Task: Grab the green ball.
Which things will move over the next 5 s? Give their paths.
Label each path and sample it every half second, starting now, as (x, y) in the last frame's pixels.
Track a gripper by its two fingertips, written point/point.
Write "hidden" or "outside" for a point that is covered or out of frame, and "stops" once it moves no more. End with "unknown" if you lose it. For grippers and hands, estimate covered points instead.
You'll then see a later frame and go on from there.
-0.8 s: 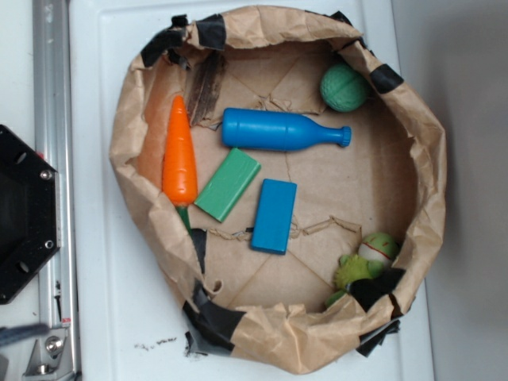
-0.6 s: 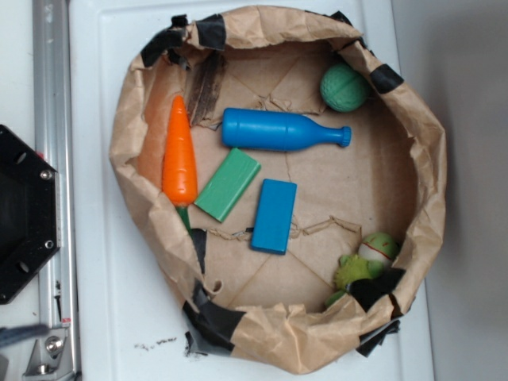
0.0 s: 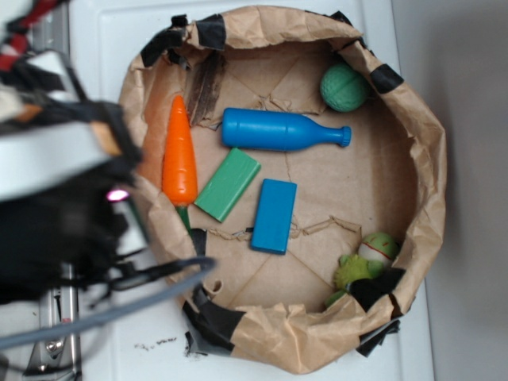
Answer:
blue plastic bottle: (281, 131) (281, 131) (281, 131) (278, 126) (274, 121) (270, 132) (269, 135) (263, 128) (257, 127) stops
black robot gripper: (119, 147)/(119, 226) (251, 137)/(251, 203) (314, 99)/(317, 155) (329, 86)/(334, 140) (345, 73)/(351, 125) (332, 70)/(342, 128) (327, 78)/(335, 133) (327, 74)/(341, 126) (330, 63)/(347, 115) (340, 61)/(355, 110) (334, 61)/(347, 109)

